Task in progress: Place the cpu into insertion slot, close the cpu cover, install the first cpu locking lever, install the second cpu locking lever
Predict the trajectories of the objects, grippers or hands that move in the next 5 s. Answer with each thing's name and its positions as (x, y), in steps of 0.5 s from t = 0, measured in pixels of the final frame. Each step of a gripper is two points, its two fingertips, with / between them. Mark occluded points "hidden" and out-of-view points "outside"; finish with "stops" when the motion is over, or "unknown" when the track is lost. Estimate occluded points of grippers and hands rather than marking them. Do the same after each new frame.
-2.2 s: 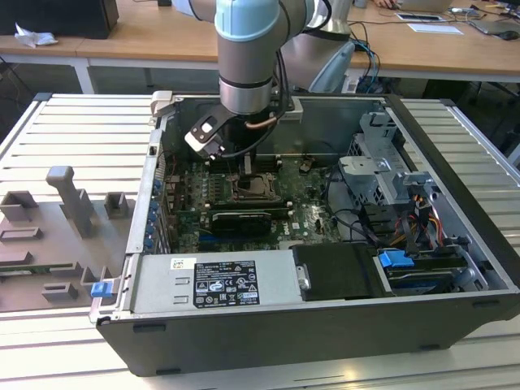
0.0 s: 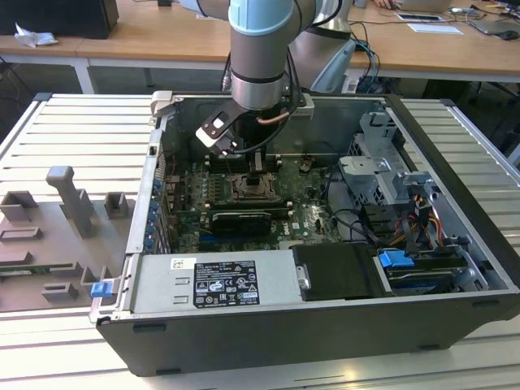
gripper: (253, 185)/(253, 185) (253, 184)/(253, 183) (253, 182)/(253, 182) (254, 175)/(254, 175) (255, 166)/(255, 165) stops

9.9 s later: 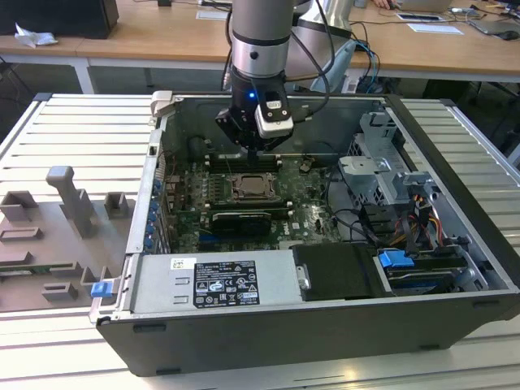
gripper: (253, 165)/(252, 165) (253, 165)/(252, 165) (252, 165)/(252, 165) (252, 165)/(252, 165) (252, 165)/(252, 165) (252, 165)/(252, 165) (252, 165)/(252, 165) (252, 165)/(251, 165) (246, 165)/(246, 165) (236, 166)/(236, 166) (228, 166)/(228, 166)

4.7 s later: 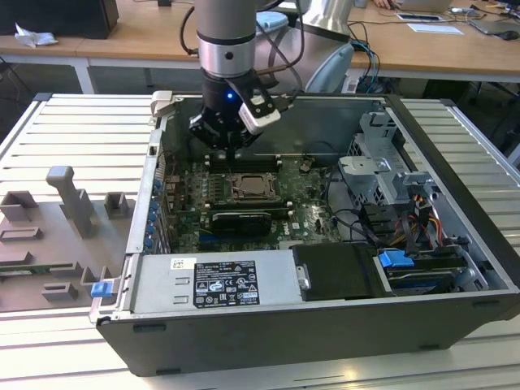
metal CPU locking lever: (228, 165) (228, 165) (228, 165) (228, 165) (229, 165) (230, 165) (231, 165) (232, 164) (233, 164) (238, 165) (245, 167)
gripper: (231, 166)/(230, 166) (224, 166)/(223, 166) (219, 165)/(219, 165) (217, 162)/(217, 162) (216, 158)/(216, 159) (217, 157)/(217, 157) (218, 157)/(217, 157) (221, 157)/(221, 157) (227, 158)/(226, 158) (233, 159)/(233, 159) (242, 158)/(242, 158)

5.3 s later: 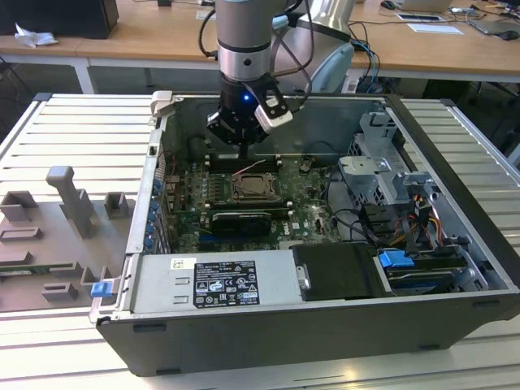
gripper: (243, 159)/(243, 159) (245, 162)/(245, 162) (247, 162)/(247, 163) (250, 164)/(249, 164) (252, 165)/(252, 165) (253, 165)/(253, 165) stops

